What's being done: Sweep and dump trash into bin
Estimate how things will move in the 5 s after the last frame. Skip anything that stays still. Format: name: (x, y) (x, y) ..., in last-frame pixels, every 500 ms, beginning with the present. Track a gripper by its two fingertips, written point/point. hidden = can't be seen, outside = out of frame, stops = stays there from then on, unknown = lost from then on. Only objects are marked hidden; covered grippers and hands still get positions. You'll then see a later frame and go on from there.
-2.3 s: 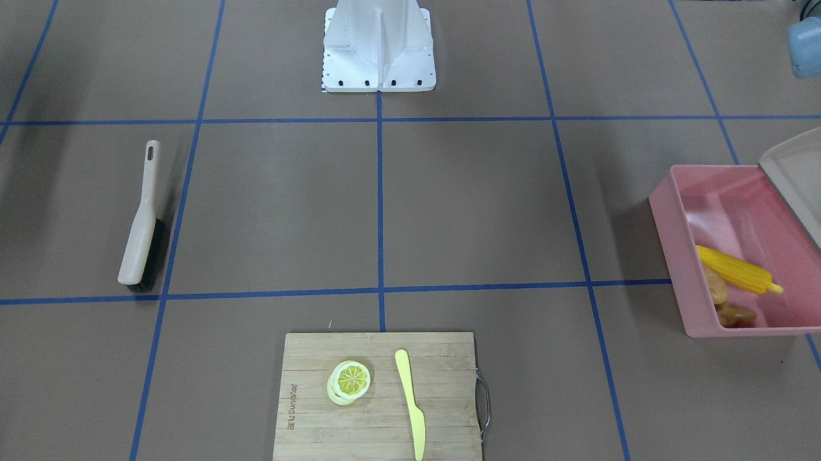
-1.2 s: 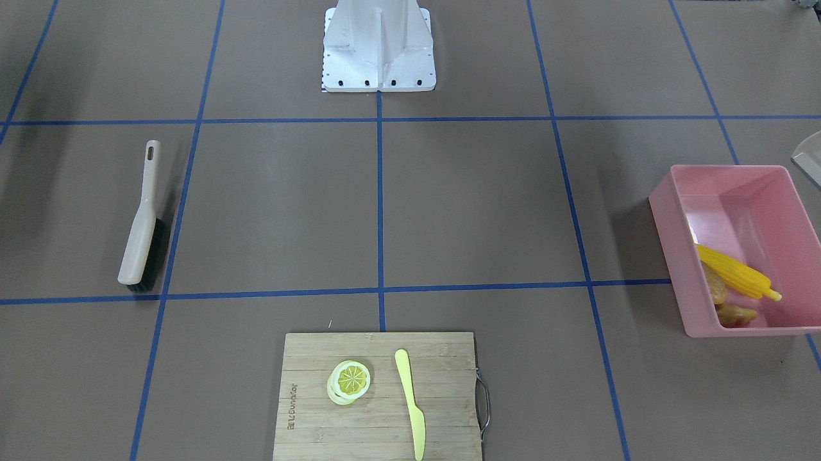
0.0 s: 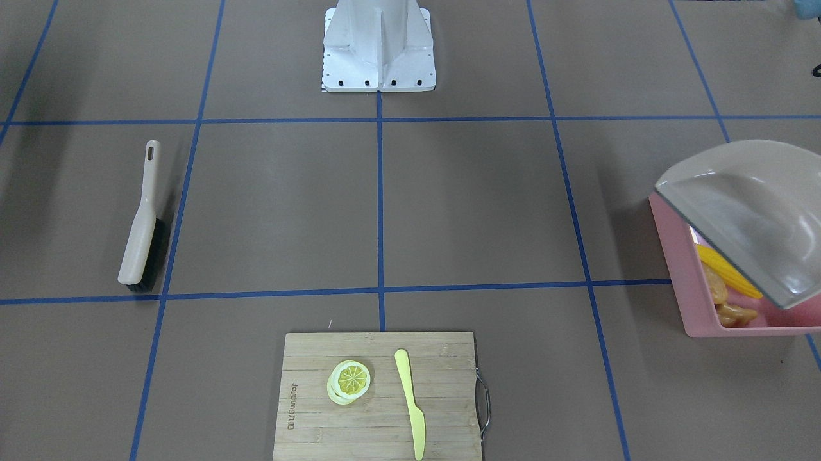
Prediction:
white plastic dustpan: (767, 215) (653, 197) (539, 178) (477, 170) (466, 172) (462, 177) (458, 181) stops
robot's left gripper: outside (694, 196)/(684, 179) (579, 182)/(575, 165) (533, 168)/(531, 153) (524, 178)/(522, 163) (519, 185)/(517, 170) (513, 186)/(511, 172) (510, 190)/(508, 171) (512, 199)/(508, 159) (530, 205)/(519, 164) (603, 224)/(570, 185)

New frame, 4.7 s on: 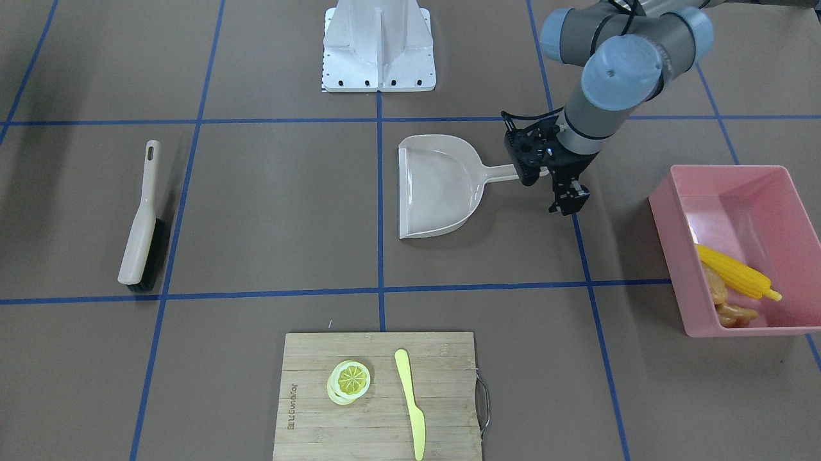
robot's left gripper: (549, 211)/(532, 169) (662, 235)/(616, 199) (798, 231)/(728, 205) outside outside outside outside stops

